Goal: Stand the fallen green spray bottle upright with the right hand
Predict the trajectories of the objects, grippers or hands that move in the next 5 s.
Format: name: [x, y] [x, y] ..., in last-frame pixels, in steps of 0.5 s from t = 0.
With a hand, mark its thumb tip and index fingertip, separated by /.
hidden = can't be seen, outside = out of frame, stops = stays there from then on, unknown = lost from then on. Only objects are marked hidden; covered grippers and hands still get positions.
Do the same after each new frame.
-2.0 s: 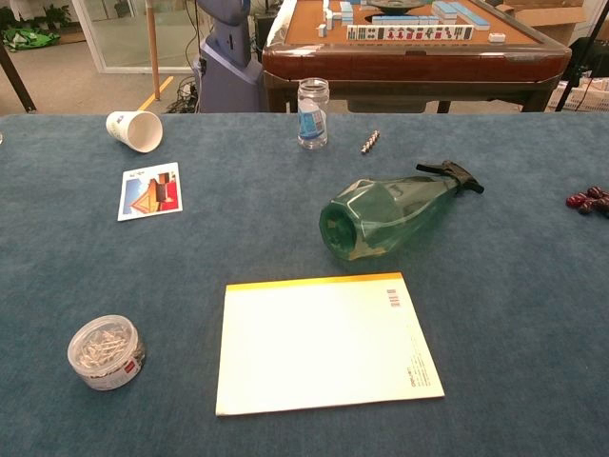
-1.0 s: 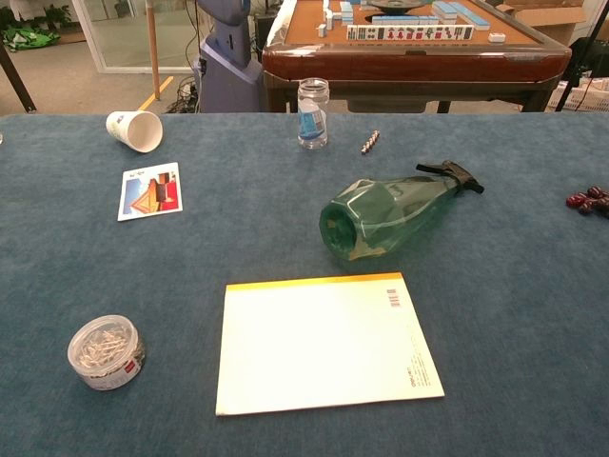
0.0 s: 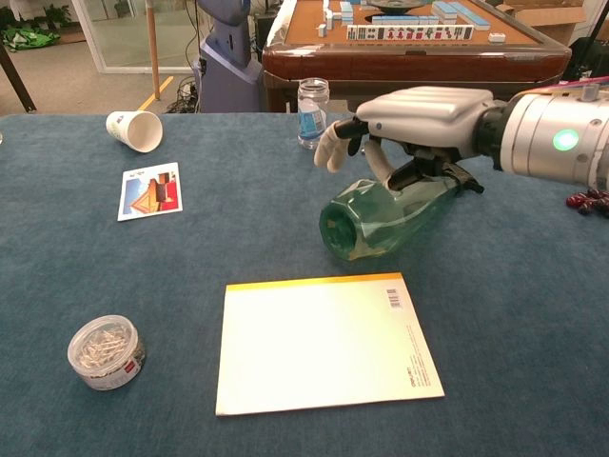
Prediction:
green spray bottle: [392, 212] [374, 211] [412, 202] [407, 201] [404, 201] [421, 183] [423, 179] [423, 182] [425, 182] [429, 190] [433, 197]
right robot hand: [369, 144]/[333, 169] [370, 198]/[339, 225] [468, 208]/[444, 241] [462, 143]/[424, 183] [409, 207]/[383, 230] [500, 167]/[479, 194] [493, 146]/[465, 148] [457, 178]/[426, 130] [451, 196]/[426, 145] [475, 218]/[422, 162] [498, 223]/[425, 165]

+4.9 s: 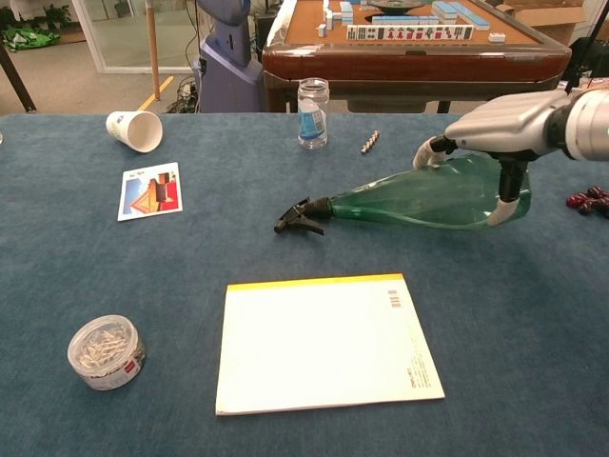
green spray bottle: [428, 196] [451, 202] [451, 200] [426, 195] [426, 195] [426, 195] [426, 196] [435, 188] [453, 161] [458, 141] [441, 143]
right robot hand: [489, 223]/[418, 169] [534, 222]/[454, 149] [538, 209]/[466, 136] [494, 193]/[436, 120] [441, 228]/[359, 152] [398, 233]/[340, 183] [384, 232]/[352, 201] [391, 208]/[364, 173] [416, 153]/[405, 101] [445, 89]/[423, 84] [441, 94]/[419, 87]

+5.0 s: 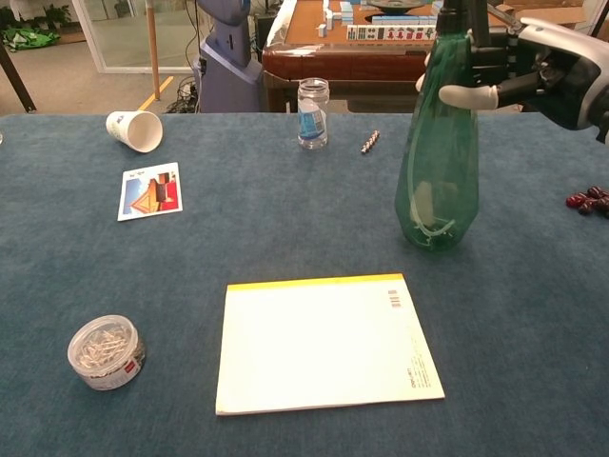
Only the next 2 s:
green spray bottle: [441, 142] [445, 152] [453, 155] stops
right robot hand: [441, 93]/[419, 87] [447, 109]/[421, 98] [477, 132]/[444, 68] [576, 160]/[531, 68] outside

